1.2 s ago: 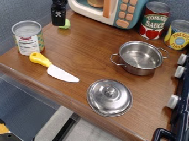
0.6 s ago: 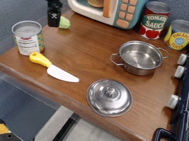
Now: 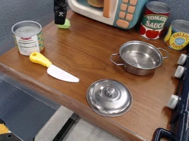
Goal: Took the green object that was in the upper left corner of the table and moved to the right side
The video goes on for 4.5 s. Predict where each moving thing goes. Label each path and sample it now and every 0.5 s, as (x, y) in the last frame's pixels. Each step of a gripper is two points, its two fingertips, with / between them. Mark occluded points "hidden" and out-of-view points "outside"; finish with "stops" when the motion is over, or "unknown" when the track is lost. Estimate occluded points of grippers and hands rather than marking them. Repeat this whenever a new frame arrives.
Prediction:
light green toy vegetable: (63, 23) (65, 23) (66, 23) (81, 34) (105, 50) (129, 67) (143, 79) (141, 85) stops
black robot gripper: (60, 24)/(62, 16) (61, 29)/(65, 22) (62, 30)/(65, 23) (75, 40)/(79, 33) (96, 57)/(103, 48) (118, 74)/(127, 64) (130, 87)/(141, 76) (128, 93)/(142, 81) (132, 92)/(145, 79) (133, 89)/(147, 74)

